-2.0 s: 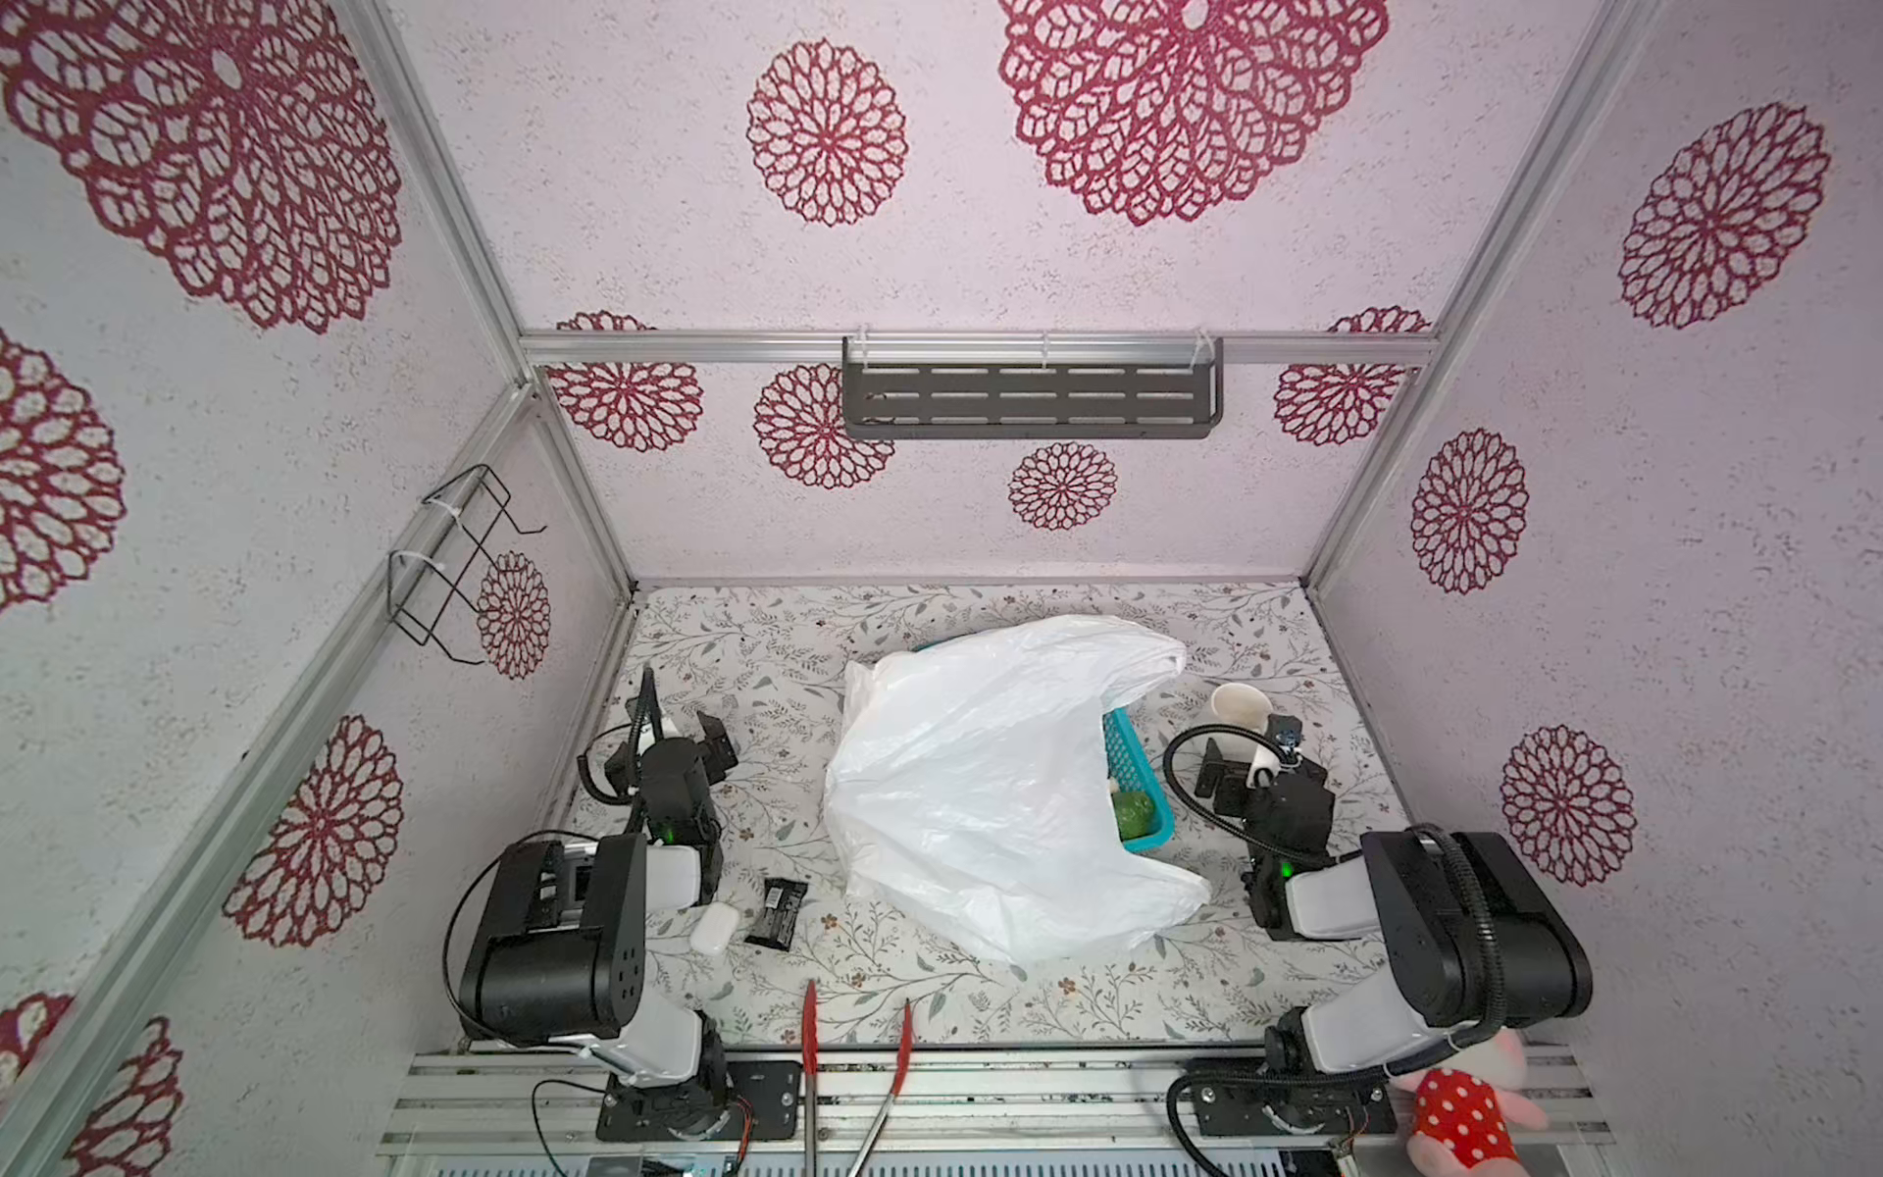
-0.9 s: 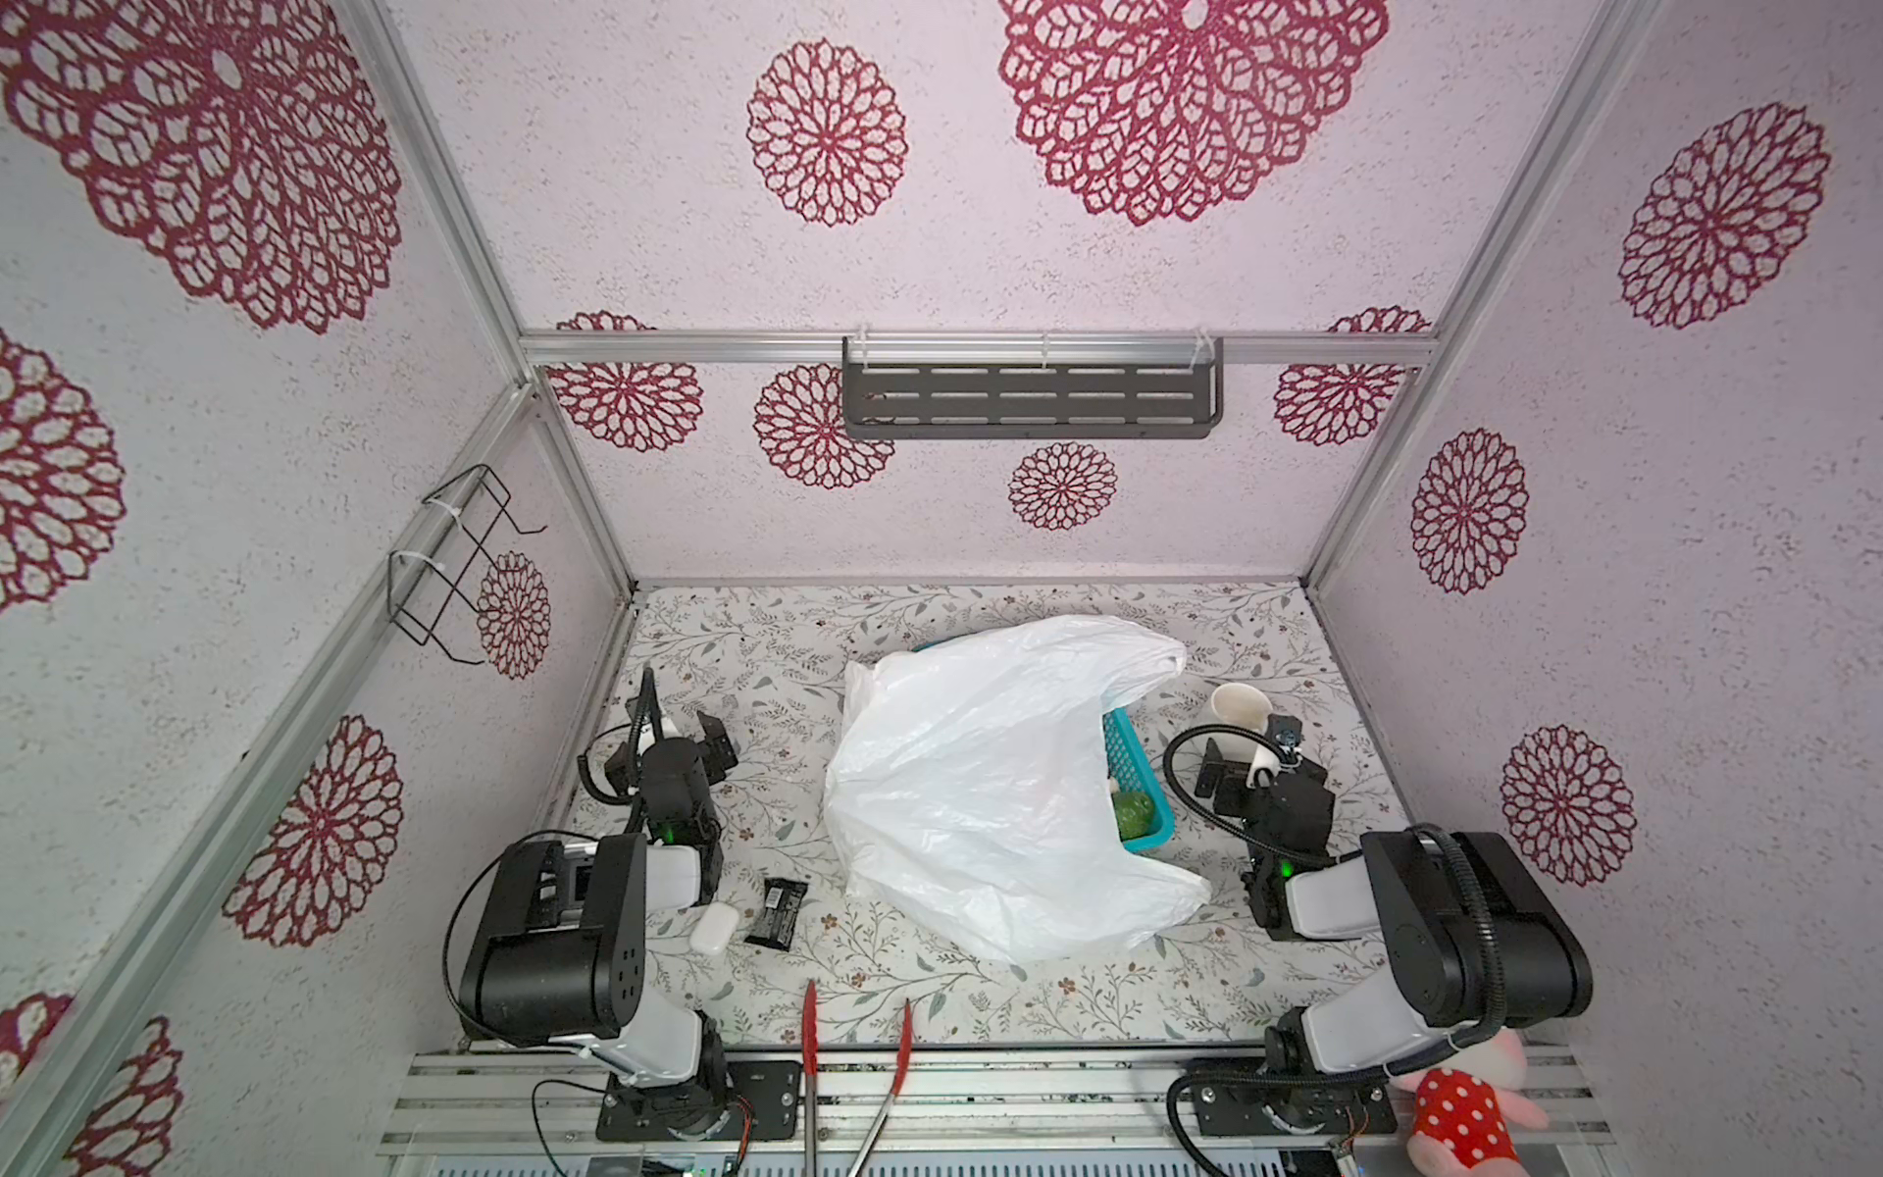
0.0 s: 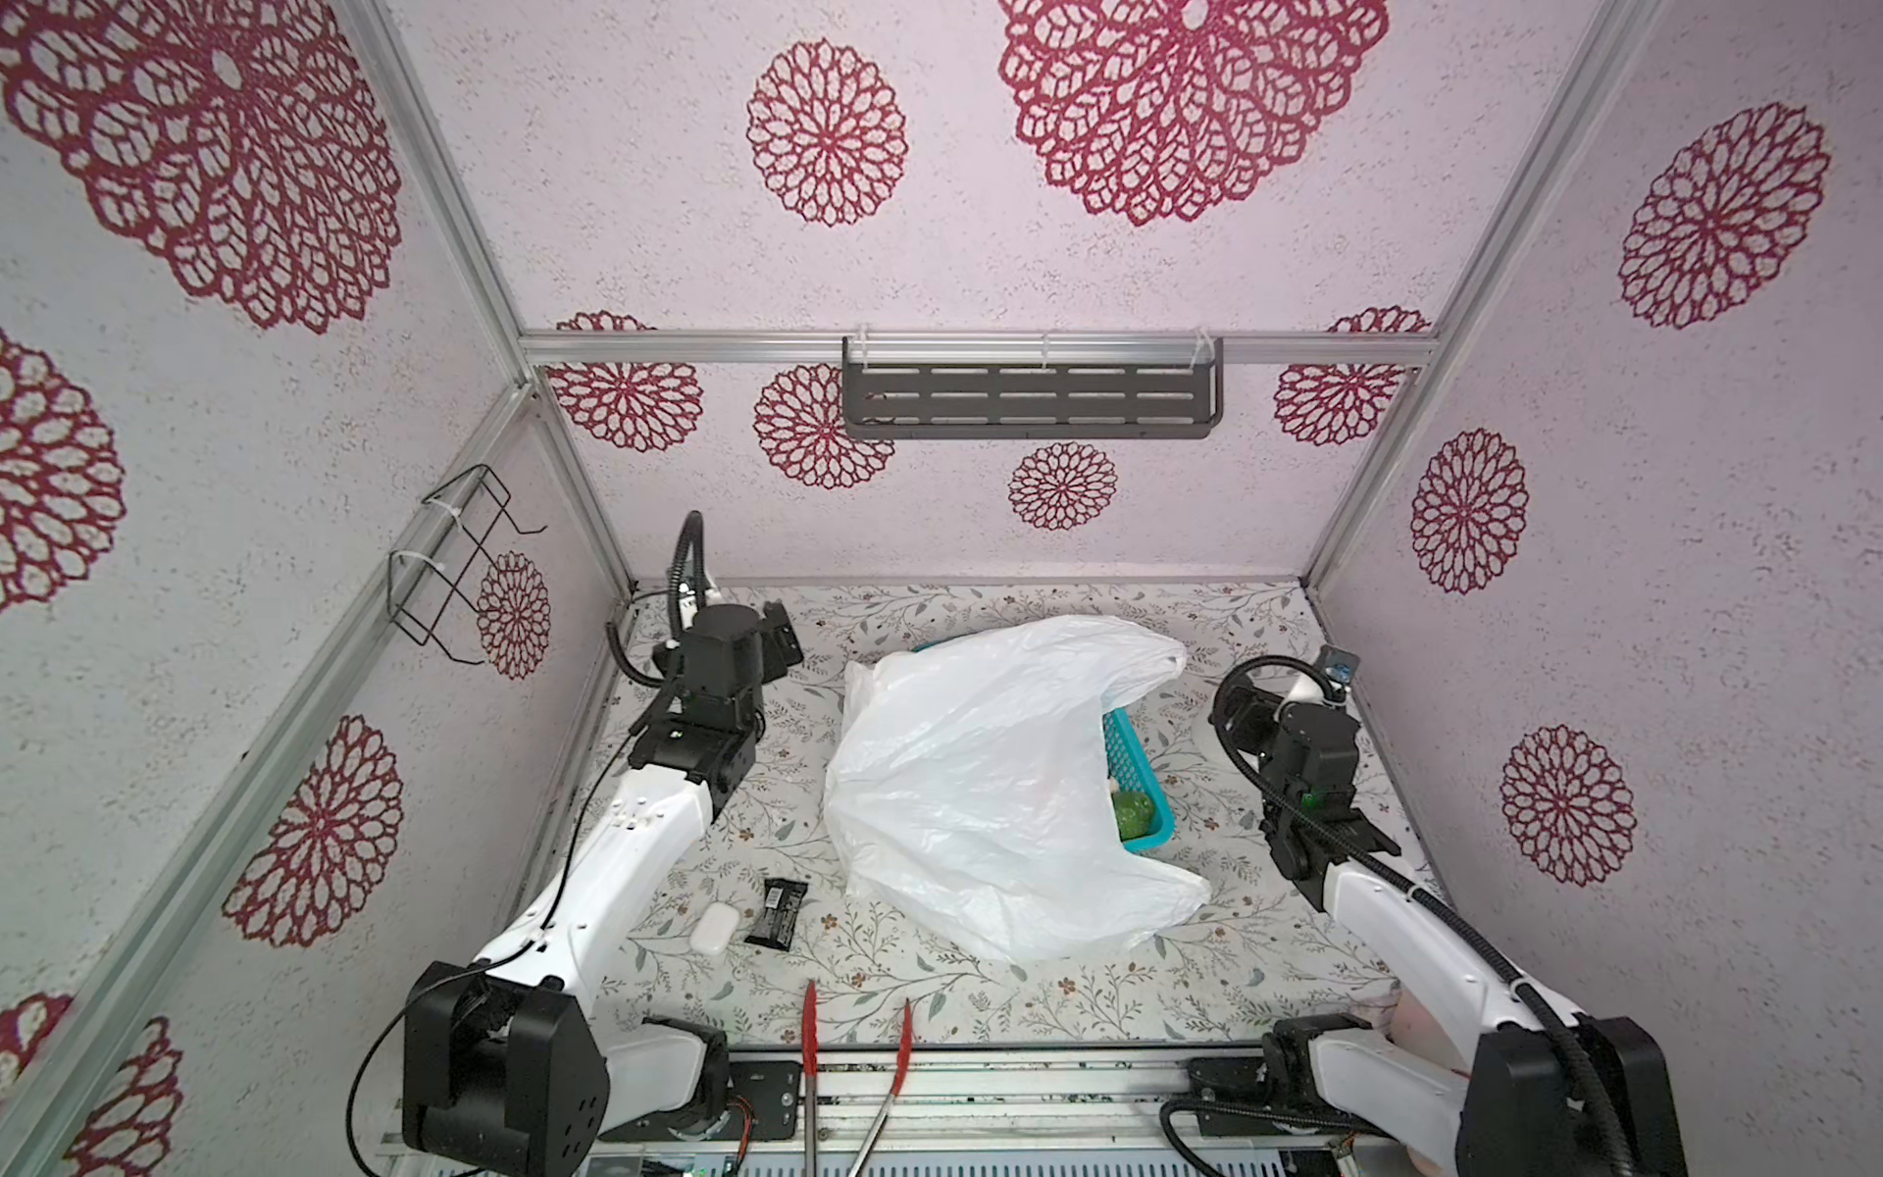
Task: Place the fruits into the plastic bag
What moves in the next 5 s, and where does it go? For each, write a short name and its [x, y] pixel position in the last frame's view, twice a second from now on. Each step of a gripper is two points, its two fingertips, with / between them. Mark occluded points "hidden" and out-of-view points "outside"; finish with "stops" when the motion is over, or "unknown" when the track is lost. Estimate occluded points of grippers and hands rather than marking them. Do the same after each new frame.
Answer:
white plastic bag: [994, 789] [1000, 789] [1000, 784] [993, 772] [974, 740] [963, 736] [949, 737] [919, 730] [898, 727] stops
robot's left gripper: [691, 636]/[769, 608] [869, 709]/[947, 696] [914, 722]/[991, 725] [948, 720]/[1021, 739] [922, 720]/[998, 733] [925, 705]/[1001, 714] [954, 697]/[958, 697] [886, 692]/[888, 692] [862, 685]/[863, 684] [853, 664]/[854, 663] [850, 665]/[851, 664]
robot's right gripper: [1234, 674]/[1309, 701] [1090, 726]/[1124, 731] [1062, 726]/[1063, 726] [981, 669]/[983, 669] [951, 622]/[953, 623] [942, 635]/[943, 636] [943, 638]/[944, 639] [957, 616]/[996, 625] [1065, 663]/[1116, 667] [1007, 810]/[1066, 794] [1007, 818]/[1065, 797]

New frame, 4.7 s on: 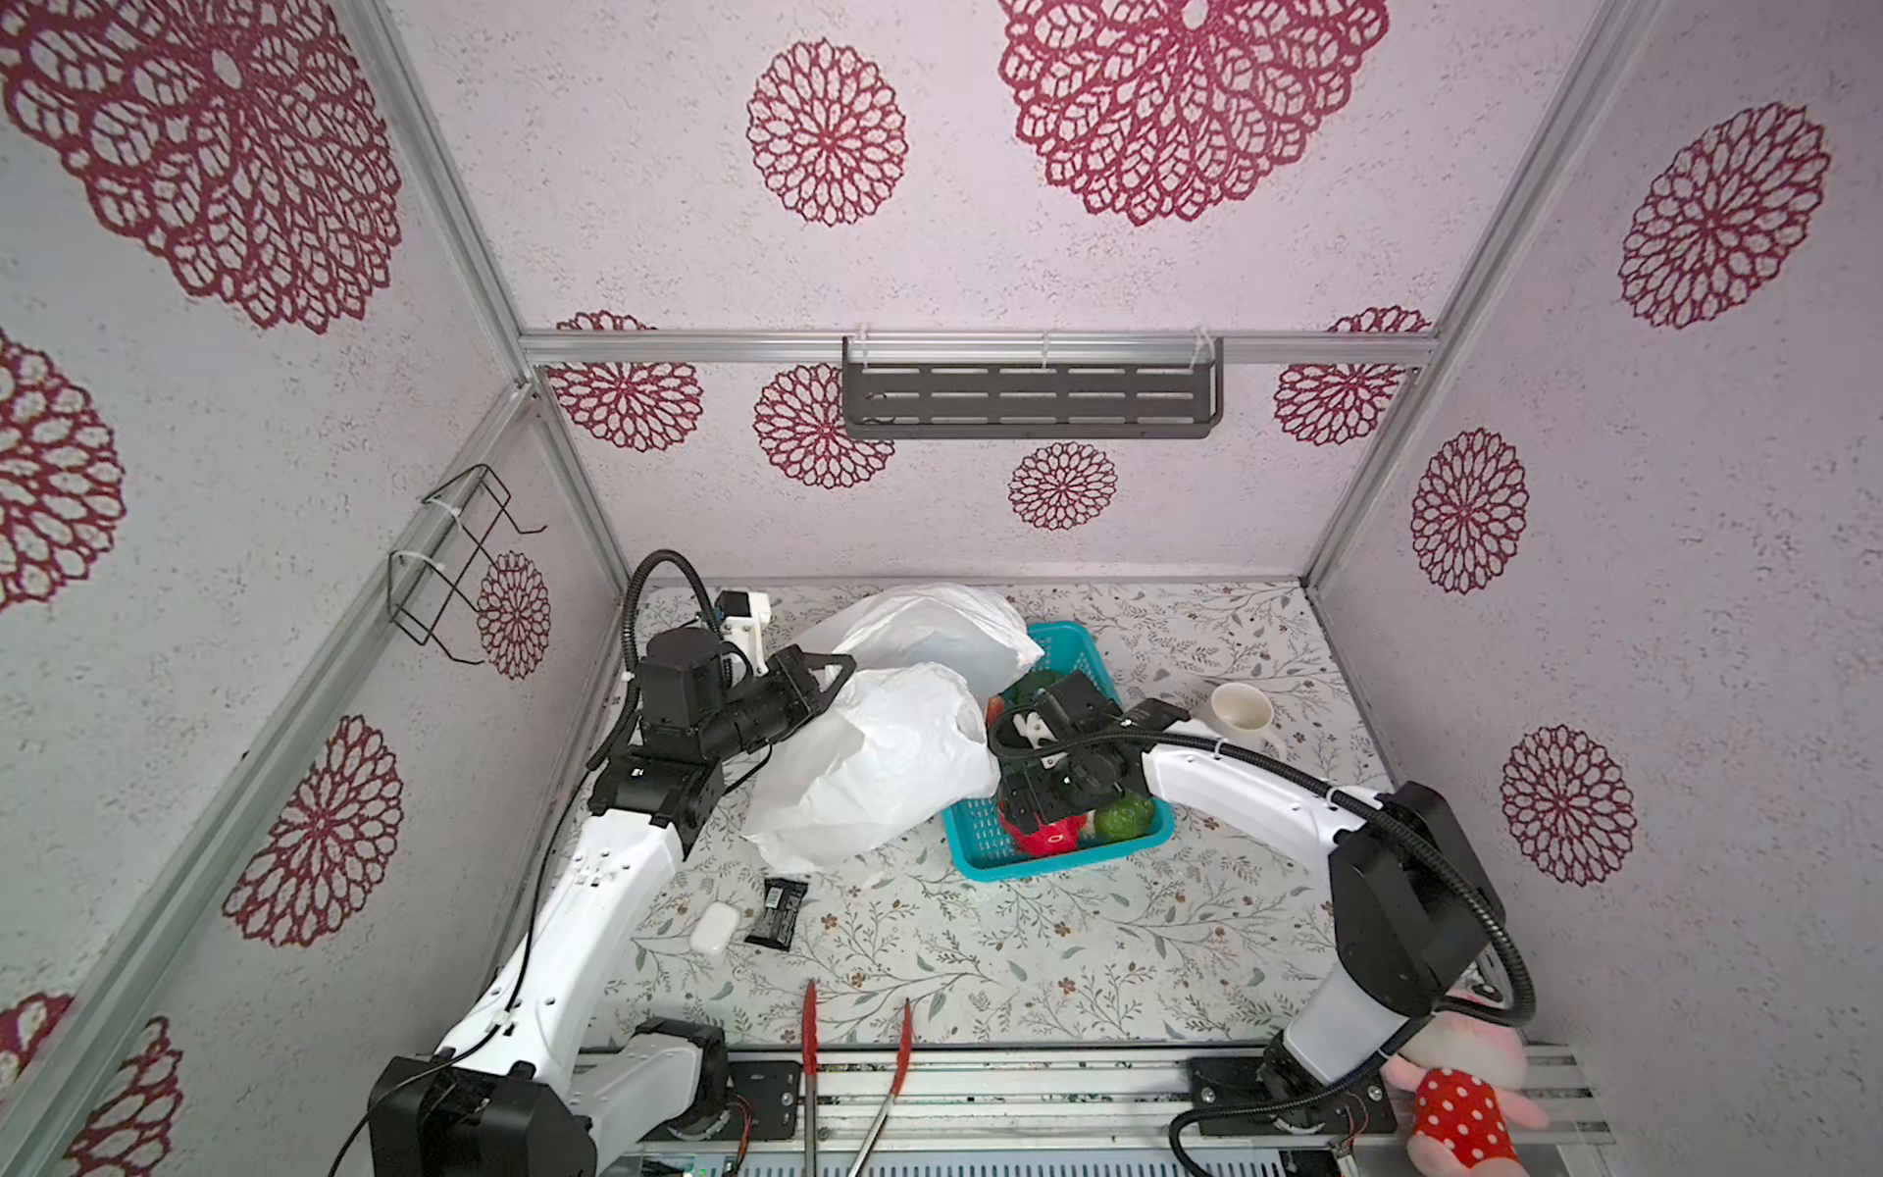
red dragon fruit: [1041, 818] [1036, 815] [1031, 813] [1020, 817] [1019, 818] [1021, 818] [1017, 816] [1010, 808] [1010, 807] [1023, 807] [1053, 750]
robot's right gripper: [1008, 817]/[1068, 797] [1003, 816]/[1064, 794] [992, 809]/[1053, 784] [991, 808]/[1048, 786] [1028, 746]/[1053, 740] [988, 812]/[1046, 787] [983, 815]/[1043, 786] [968, 803]/[1030, 777] [975, 806]/[1033, 782] [984, 798]/[1038, 781] [1028, 739]/[1082, 731]

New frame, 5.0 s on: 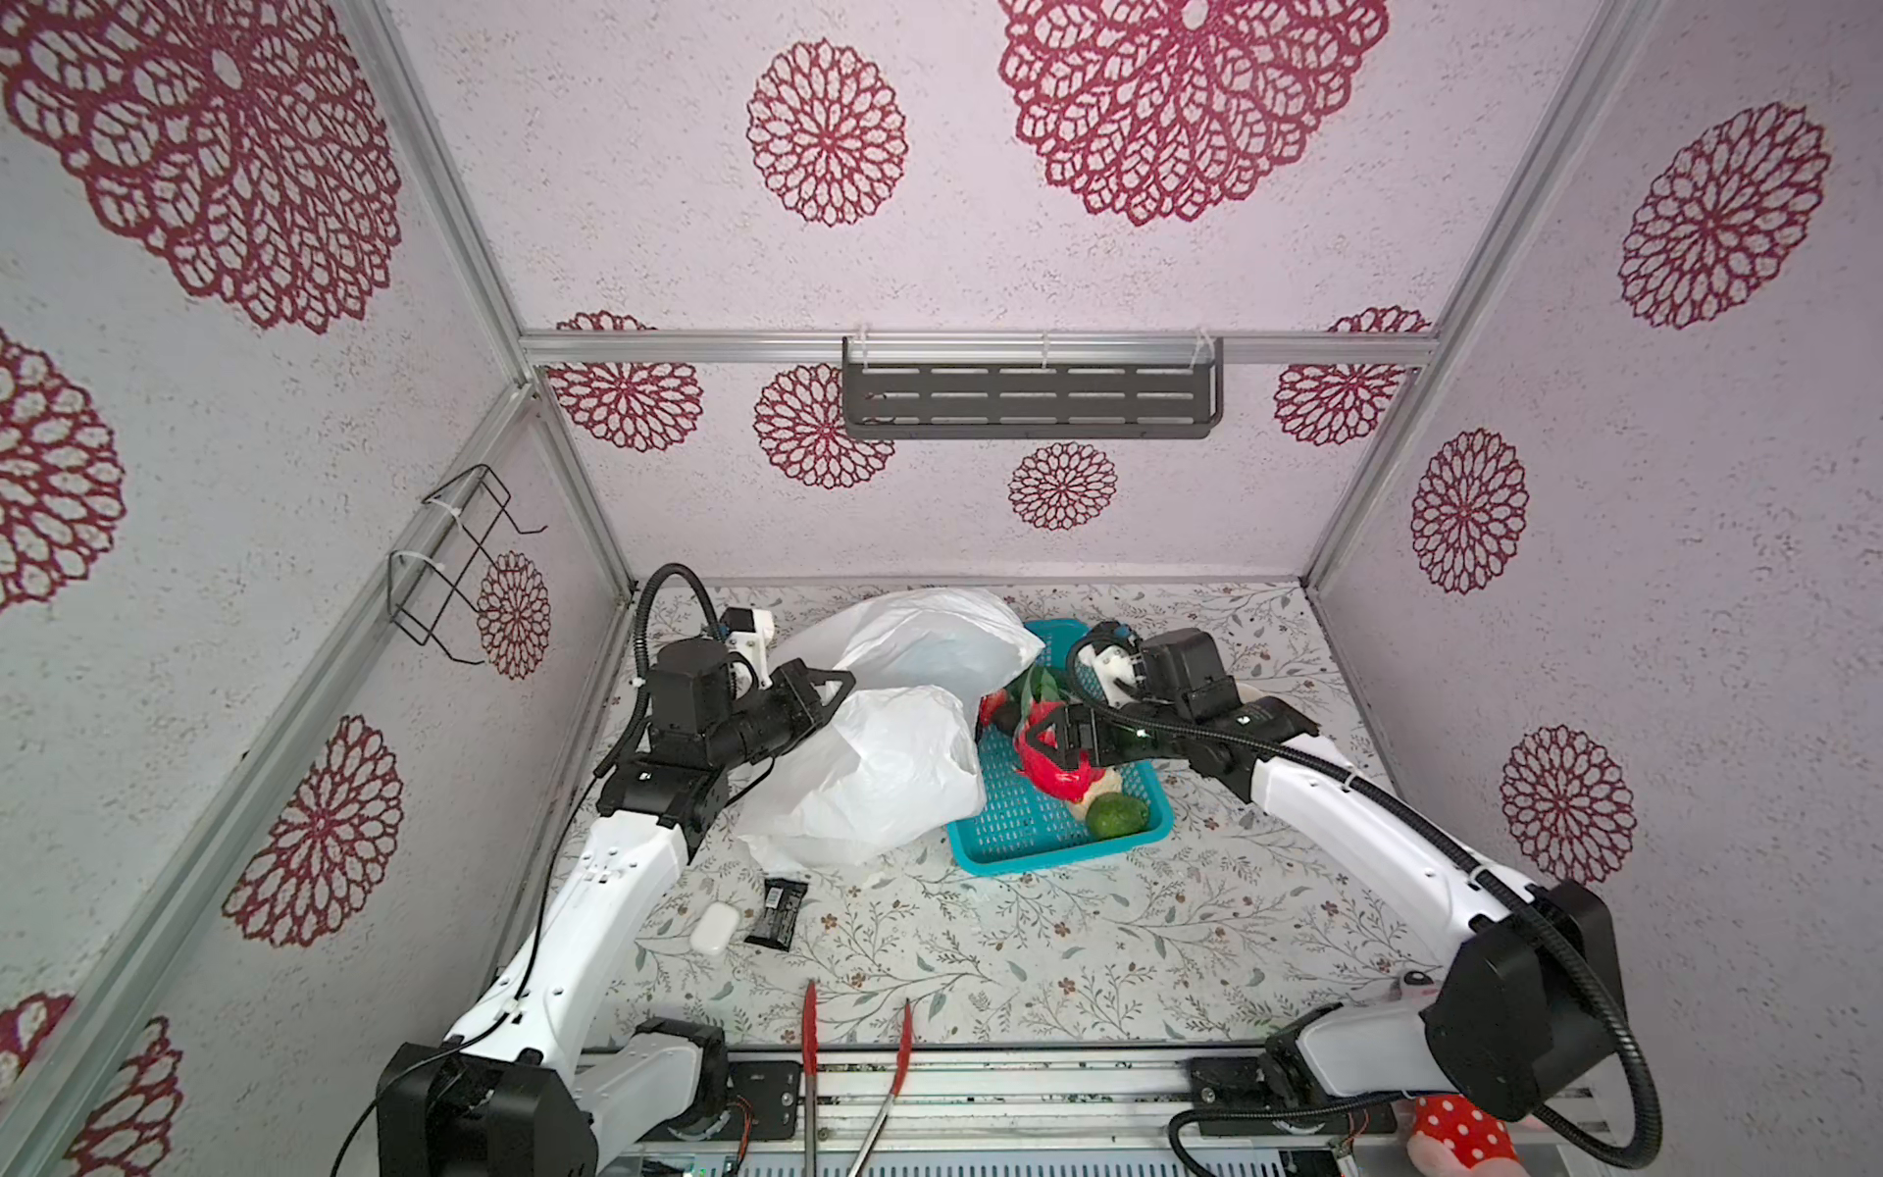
teal plastic basket: [1048, 750] [1048, 750] [1048, 750] [1048, 750] [1048, 750] [1048, 750] [1048, 750] [1059, 744] [1080, 735] stops
red dragon fruit: [1053, 750] [1048, 739] [1054, 743] [1047, 751] [996, 717] [947, 695] [906, 715] [903, 706] [912, 708] hidden hidden
bumpy green custard apple: hidden hidden hidden hidden hidden [1065, 733] [1065, 733] hidden hidden [1118, 721] hidden
dark green avocado: [1039, 689] [1039, 689] [1039, 689] [1039, 689] [1039, 689] hidden hidden [1068, 680] [1080, 680] stops
small red fruit: [989, 706] [989, 703] [989, 700] [989, 700] hidden hidden hidden hidden hidden [1039, 683] hidden
robot's left gripper: [850, 680]/[852, 679] [853, 679]/[854, 678] [856, 680]/[857, 679] [863, 683]/[864, 682] [869, 706]/[870, 705] [873, 712]/[874, 712] [871, 705]/[873, 705] [866, 696]/[867, 696] [842, 711]/[844, 711] [841, 720]/[843, 719] [834, 728]/[836, 728]
robot's right gripper: [1028, 739]/[1082, 731] [1007, 729]/[1053, 721] [1059, 722]/[1115, 723] [1023, 762]/[1067, 754] [982, 696]/[1024, 684] [907, 691]/[946, 671] [864, 727]/[903, 706] [852, 755]/[901, 729] [899, 738]/[953, 708] [864, 764]/[912, 732] [867, 776]/[915, 746]

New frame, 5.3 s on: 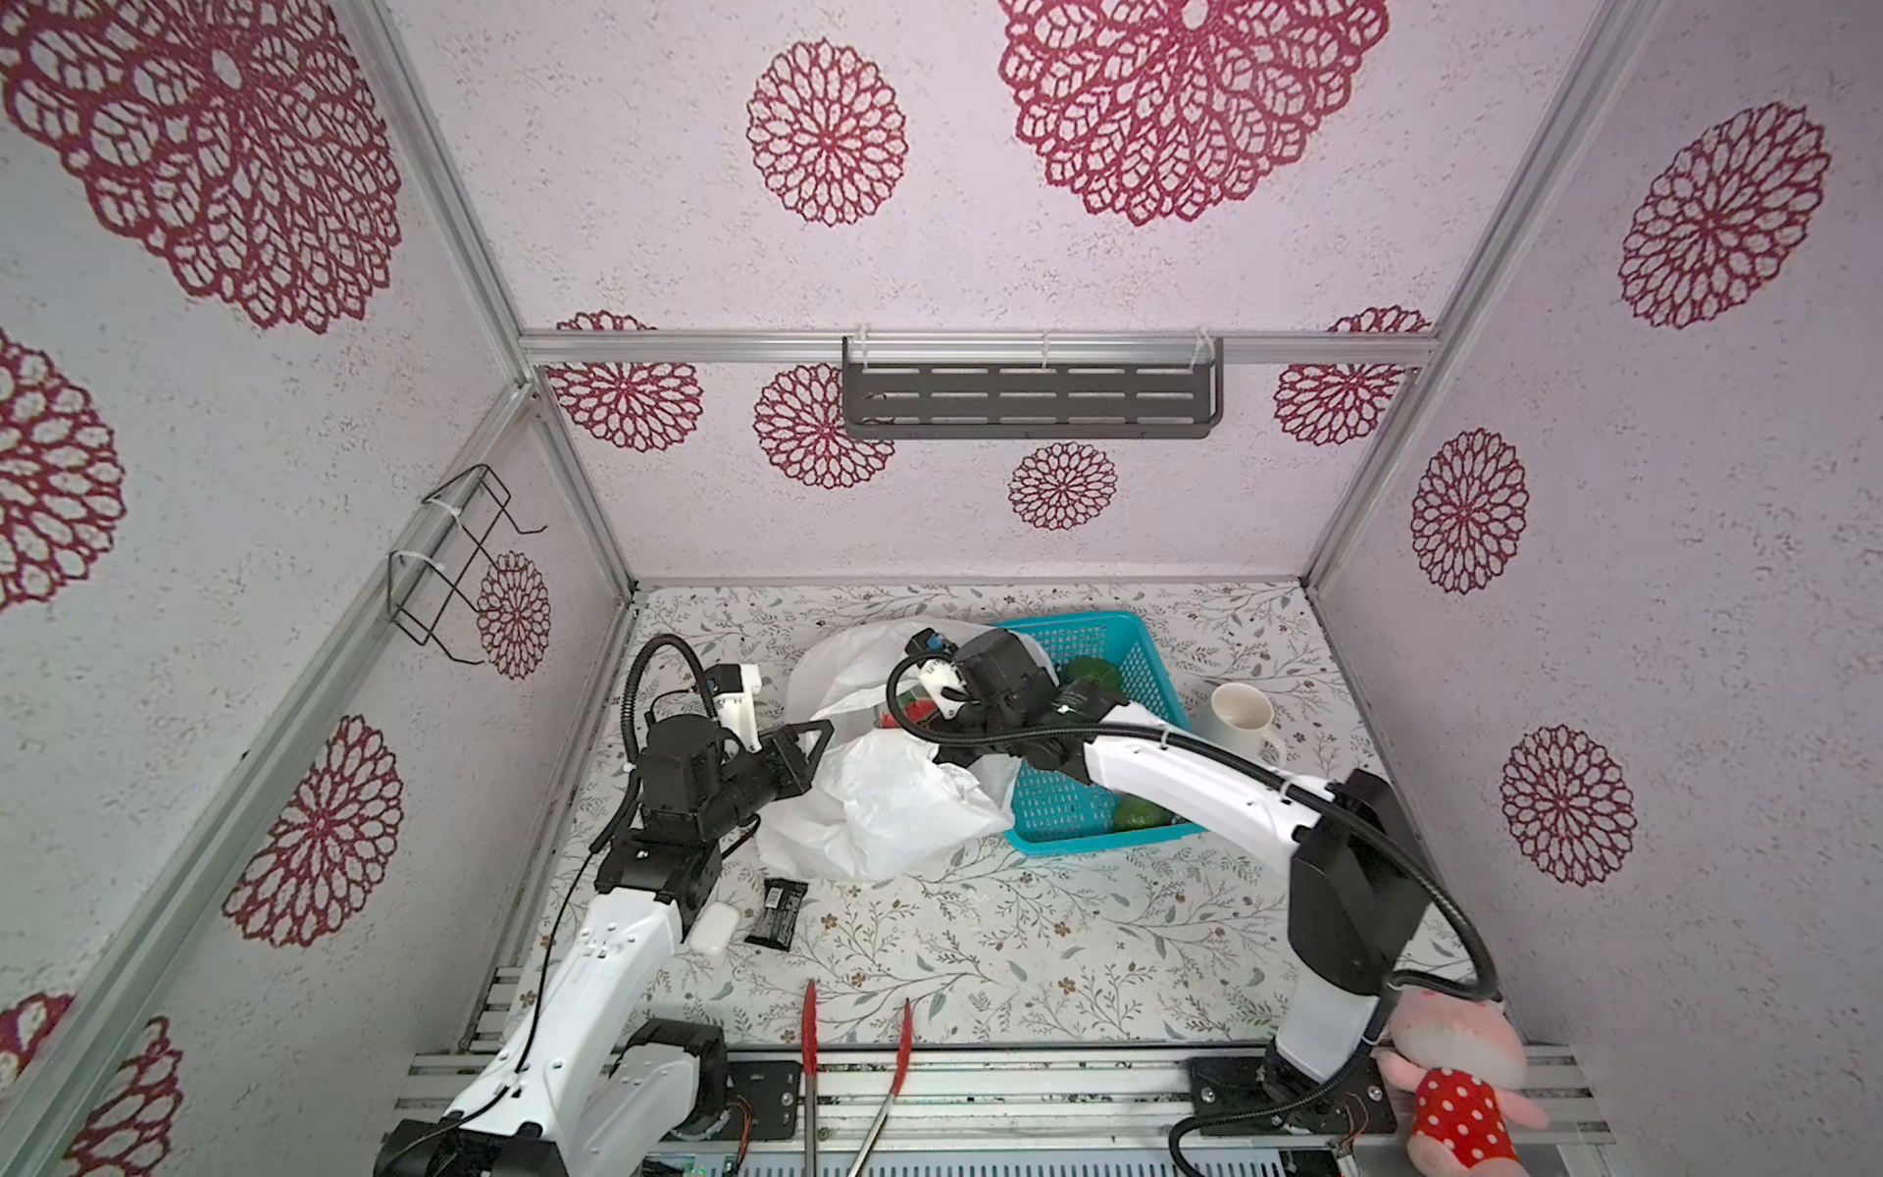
red dragon fruit: [915, 715] [1003, 750] [945, 733] [918, 744] stops
beige pear: hidden hidden hidden hidden hidden [1136, 770] [1135, 768] [1133, 766] [1126, 764] [1064, 750] [964, 744]
robot's right gripper: [889, 753]/[941, 719] [974, 751]/[1034, 719] [916, 731]/[970, 703] [873, 747]/[929, 727] [889, 743]/[947, 718] [940, 770]/[994, 738] [1098, 701]/[1157, 712] [1109, 756]/[1168, 781] [1104, 764]/[1143, 783] [1088, 750]/[1126, 759] [941, 770]/[969, 754]

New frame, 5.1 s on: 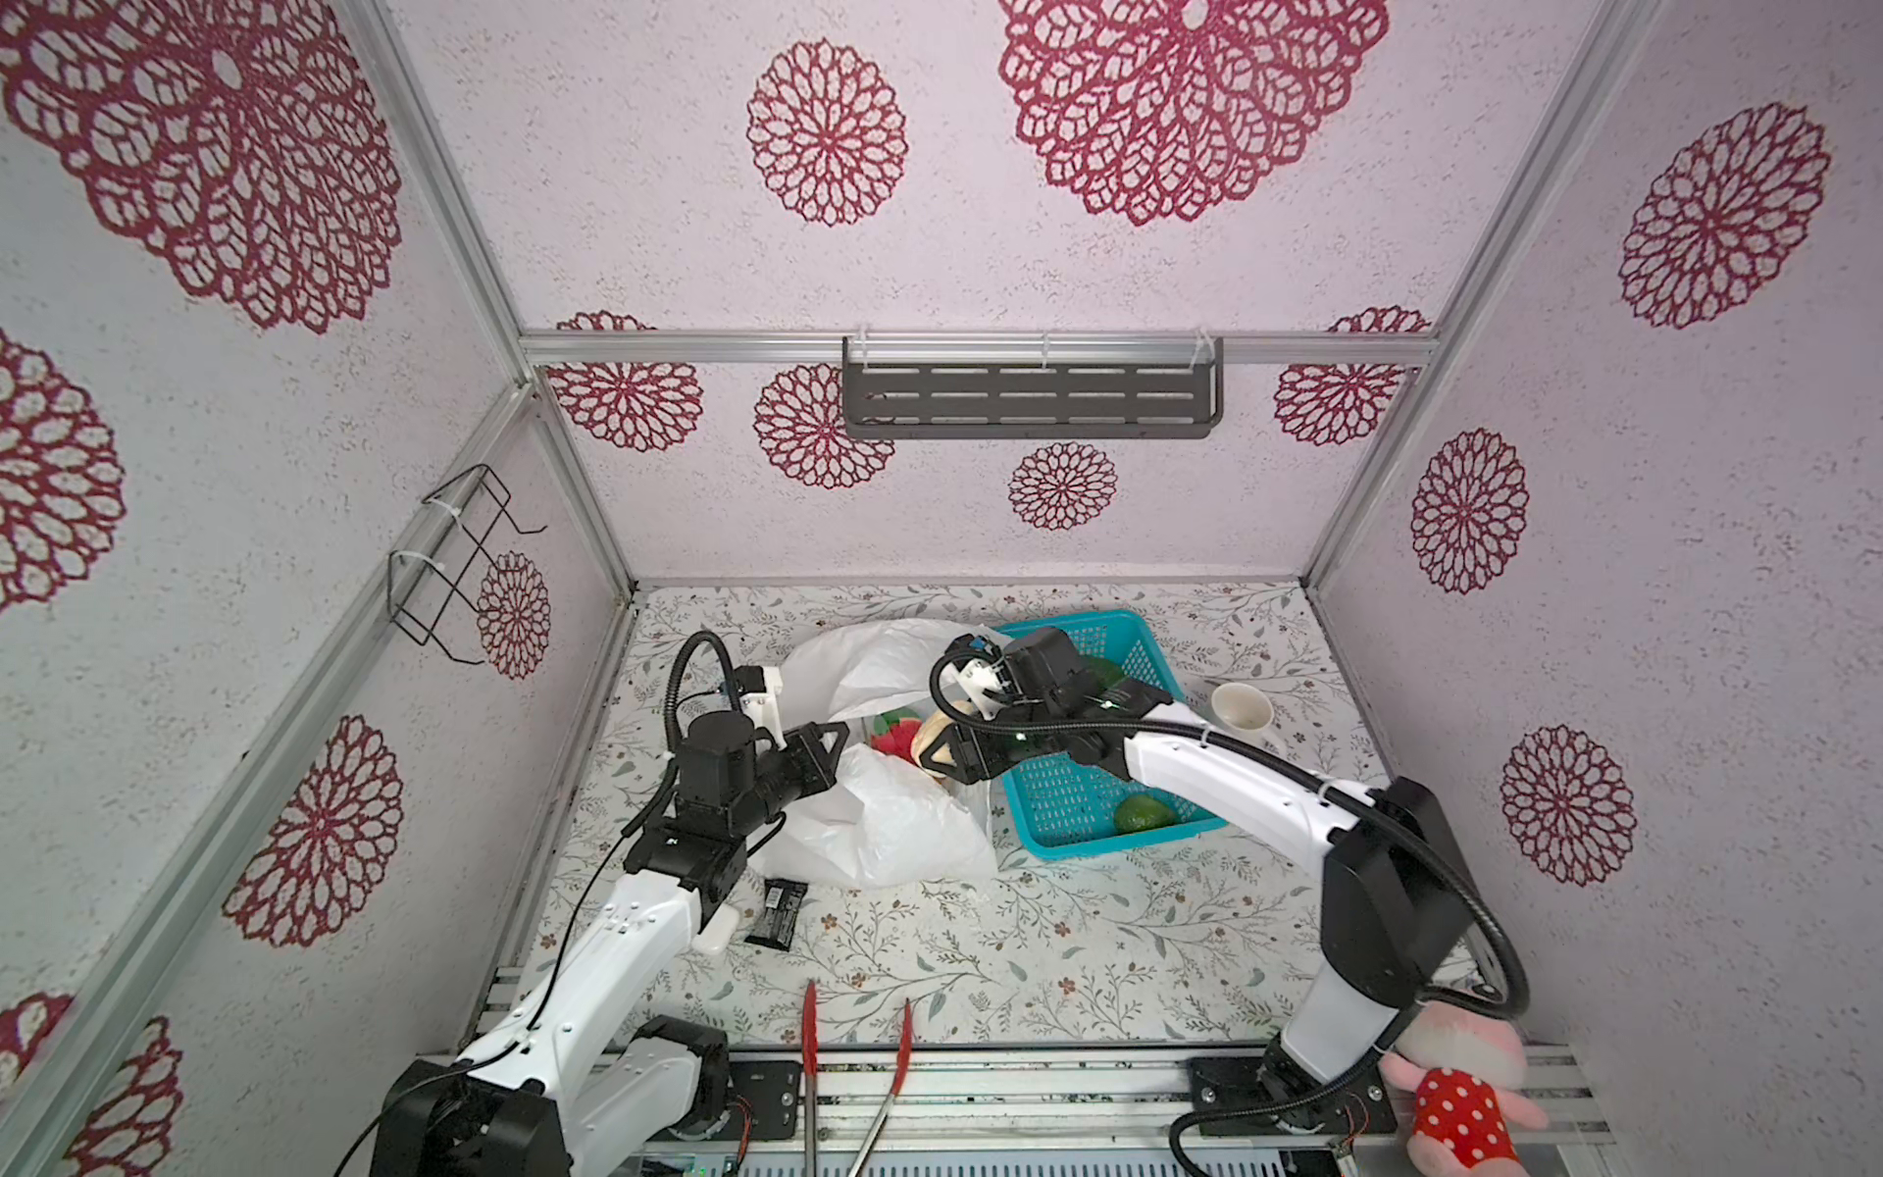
beige pear: [938, 744] [891, 709] hidden [891, 689] [891, 689] [891, 689] [891, 689] [891, 689] hidden hidden hidden
green-yellow mango: [1144, 812] [1144, 812] [1144, 812] [1144, 812] [1142, 812] [1131, 812] [1117, 792] [1001, 727] hidden hidden hidden
robot's right gripper: [926, 759]/[956, 744] [890, 715]/[922, 705] [882, 714]/[935, 699] [976, 726]/[1027, 709] [1095, 807]/[1164, 809] [1098, 823]/[1156, 825] [1092, 799]/[1141, 802] [971, 724]/[1013, 715] [842, 767]/[876, 747] [835, 783]/[877, 756] [911, 724]/[956, 701]

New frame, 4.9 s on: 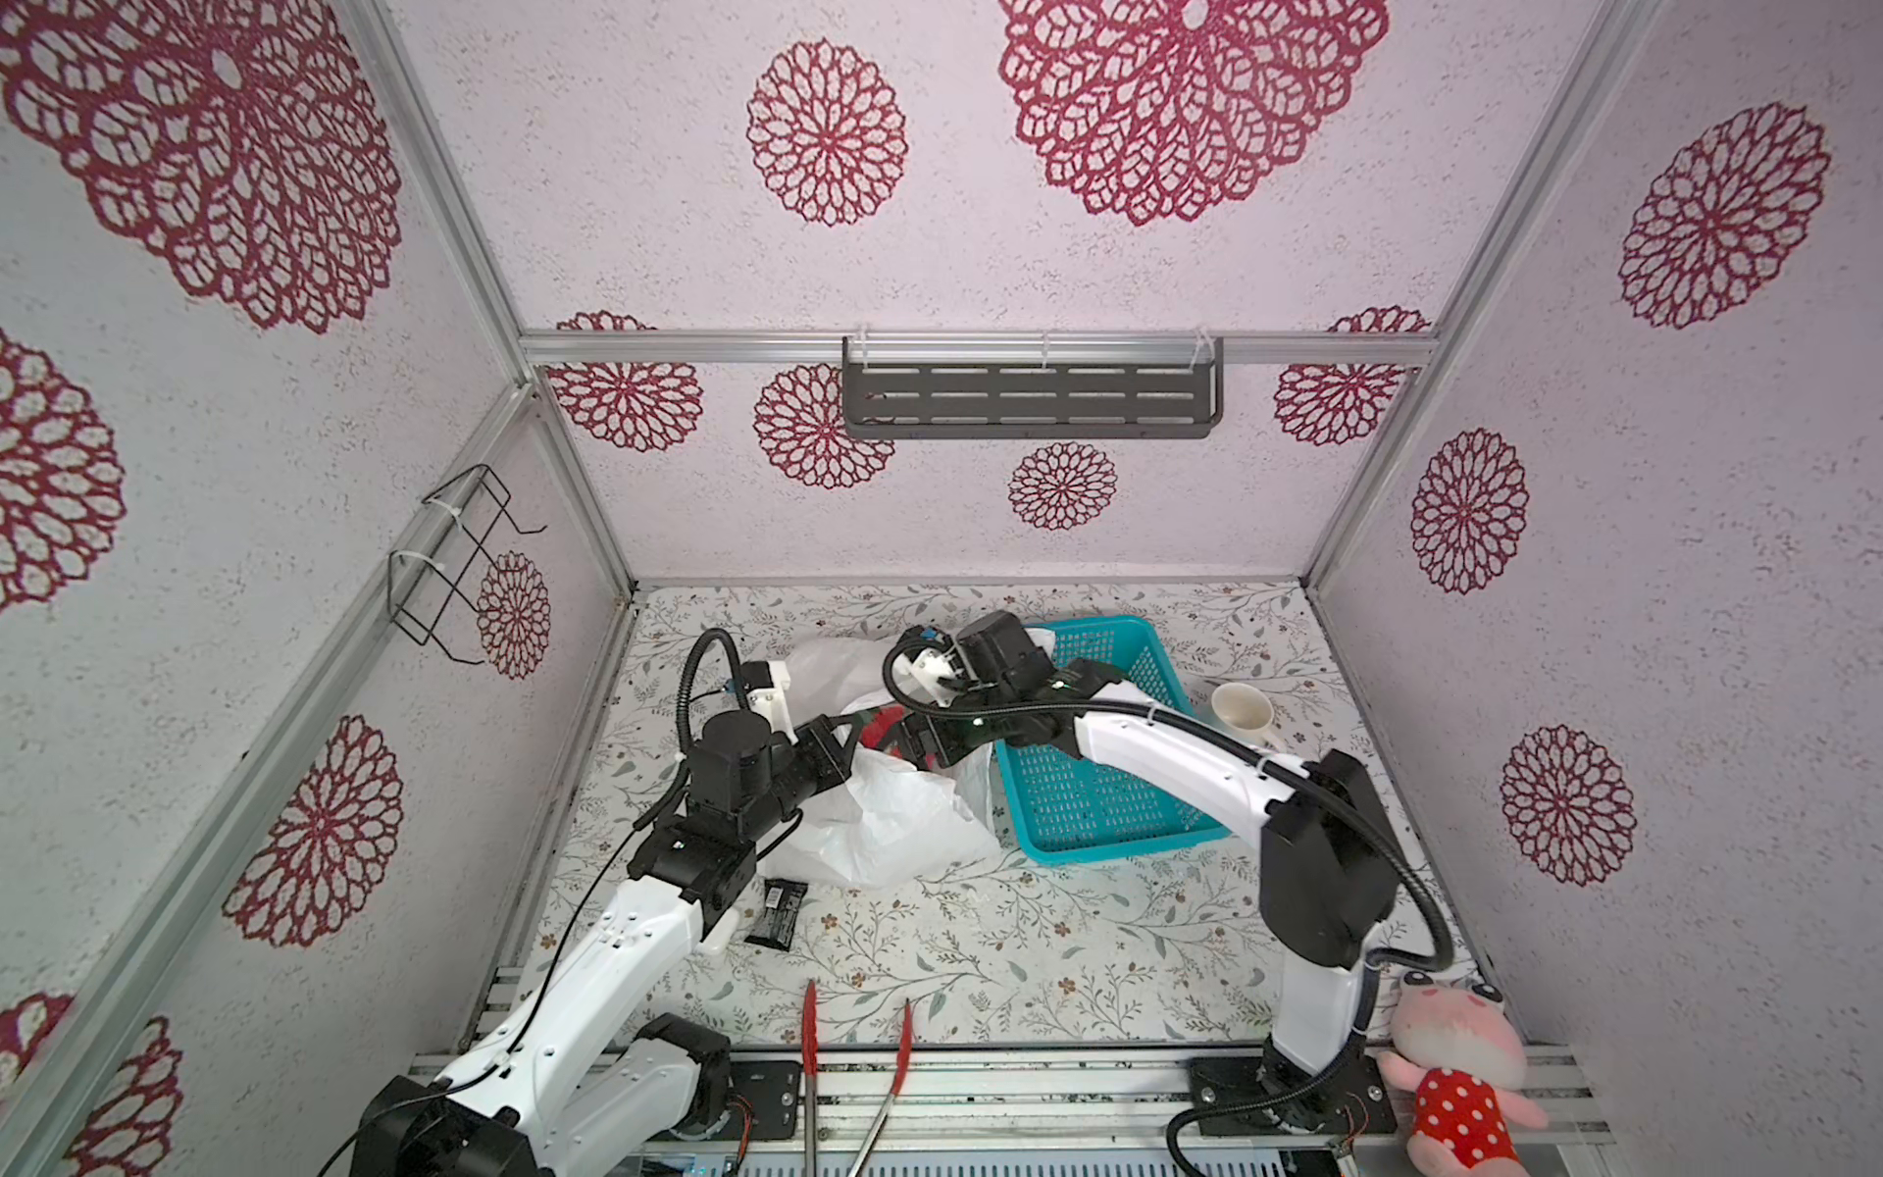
bumpy green custard apple: hidden [1126, 734] [1123, 742] [1121, 752] [1121, 762] [1084, 757] [985, 753] hidden hidden hidden hidden
robot's right gripper: [873, 758]/[918, 732] [1062, 667]/[1121, 674] [1099, 712]/[1155, 734] [1098, 720]/[1142, 741] [1101, 744]/[1157, 768] [1106, 749]/[1150, 766] [1009, 728]/[1048, 724] [831, 794]/[861, 770] [845, 801]/[889, 769] [892, 733]/[934, 714] [920, 718]/[969, 704]

